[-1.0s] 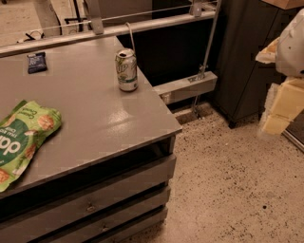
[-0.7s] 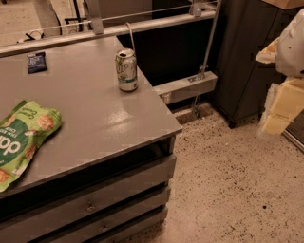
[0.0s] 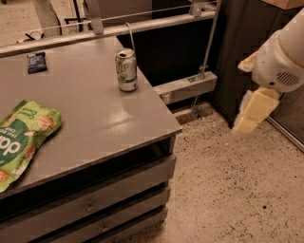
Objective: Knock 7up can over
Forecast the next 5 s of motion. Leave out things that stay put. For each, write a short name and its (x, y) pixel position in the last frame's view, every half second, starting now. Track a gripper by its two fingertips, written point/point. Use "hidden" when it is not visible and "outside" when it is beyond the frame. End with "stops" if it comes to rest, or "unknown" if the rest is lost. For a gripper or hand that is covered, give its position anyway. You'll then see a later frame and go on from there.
silver and green 7up can: (127, 70) (127, 70) (127, 70) (127, 70) (127, 70) (127, 70) (127, 70) (126, 70) (122, 70) (101, 78) (80, 85)
robot gripper with yellow fingers: (237, 133)/(239, 66) (201, 120)/(209, 62) (174, 100)/(188, 47) (168, 96)/(183, 44) (161, 93)/(177, 41) (146, 85)/(159, 38) (135, 86)/(144, 44) (121, 85)/(127, 43) (105, 82)/(107, 37) (95, 81)/(96, 38) (84, 81)/(84, 38)

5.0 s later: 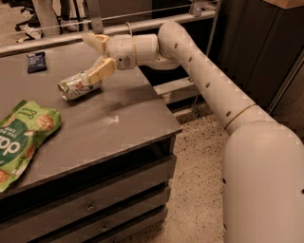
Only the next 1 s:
silver and green 7up can: (80, 85) (70, 78) (65, 73)
robot gripper with yellow fingers: (84, 81)/(84, 38) (91, 83)/(93, 40) (99, 84)/(103, 42)

